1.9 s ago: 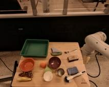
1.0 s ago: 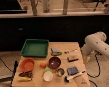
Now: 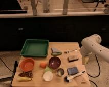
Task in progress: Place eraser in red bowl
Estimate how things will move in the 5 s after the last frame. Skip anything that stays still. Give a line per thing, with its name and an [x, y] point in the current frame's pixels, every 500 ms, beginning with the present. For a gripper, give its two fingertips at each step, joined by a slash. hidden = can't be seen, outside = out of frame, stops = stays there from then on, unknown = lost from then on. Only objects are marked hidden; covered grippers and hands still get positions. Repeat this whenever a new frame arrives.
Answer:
robot's right gripper: [84, 64]/[80, 53] [83, 65]/[79, 53] [82, 64]/[77, 53] [82, 64]/[77, 54] [80, 64]/[76, 53] [79, 63]/[75, 53] [78, 63]/[74, 53] [77, 64]/[74, 54] [77, 64]/[74, 55] stops

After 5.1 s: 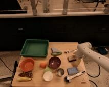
robot's right gripper: [78, 65]/[74, 55] [78, 65]/[74, 55] [78, 65]/[75, 55] [79, 65]/[75, 55] [79, 65]/[75, 55] [80, 65]/[75, 55] [80, 65]/[75, 55] stops

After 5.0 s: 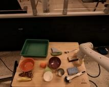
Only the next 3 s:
robot's right gripper: [81, 65]/[75, 56] [81, 65]/[74, 56] [81, 65]/[74, 56] [81, 65]/[74, 56] [80, 64]/[73, 56] [77, 62]/[74, 58] [76, 59]/[76, 59]

